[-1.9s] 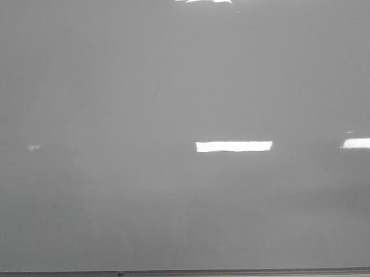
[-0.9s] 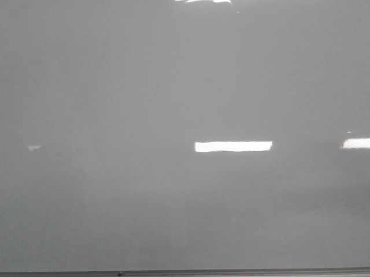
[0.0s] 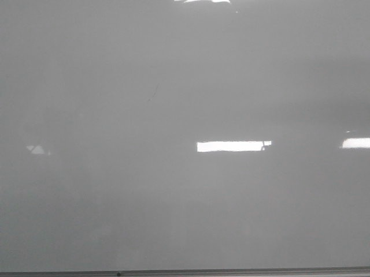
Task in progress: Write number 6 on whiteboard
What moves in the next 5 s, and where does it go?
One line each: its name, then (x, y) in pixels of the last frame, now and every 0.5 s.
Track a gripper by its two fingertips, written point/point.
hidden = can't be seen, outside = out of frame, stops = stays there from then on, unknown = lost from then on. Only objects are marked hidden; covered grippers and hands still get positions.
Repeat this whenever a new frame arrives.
black-and-white whiteboard marker with taped attachment: hidden hidden hidden hidden hidden hidden (70, 65) (173, 83) (185, 86) (182, 91) (267, 88)
left gripper: outside outside outside outside outside outside outside (145, 120)/(138, 92) (157, 124)/(150, 95) (155, 127)/(149, 98) (161, 128)/(156, 87)
right gripper: outside outside outside outside outside outside outside (303, 55)/(305, 8) (212, 104)/(212, 48) (191, 109)/(186, 71) (289, 95)/(277, 66)

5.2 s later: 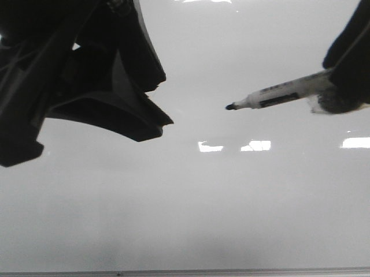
black-and-white whiteboard marker with taped attachment: (315, 85) (307, 31) (231, 37) (182, 53) (155, 112) (190, 82) (151, 59) (148, 45) (145, 32) (144, 30) (148, 46)
left gripper: (165, 127)/(160, 80) (72, 38)/(80, 12) outside outside outside outside outside outside (92, 61)/(88, 20) (108, 49)/(104, 24) (125, 63)/(124, 40)
right gripper: (342, 89)/(328, 62) (327, 41)/(322, 22) (242, 45)/(238, 29) (188, 61)/(184, 46) (158, 119)/(155, 104) (192, 90)/(190, 75) (160, 70)/(151, 53) (157, 58)/(146, 35) (155, 47)/(140, 18) (154, 45)/(138, 16) (160, 55)/(145, 28)

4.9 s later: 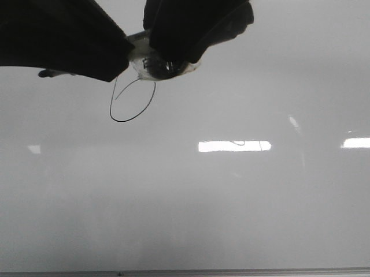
black-and-white whiteboard marker with taped attachment: (148, 45) (146, 50) (21, 2) hidden hidden hidden hidden hidden hidden hidden hidden
left gripper: (125, 62)/(124, 39) (124, 66)/(123, 43) (1, 21)/(2, 1) outside outside outside outside outside outside outside outside
right gripper: (165, 54)/(148, 27) (145, 58)/(137, 32) outside outside outside outside outside outside outside outside outside

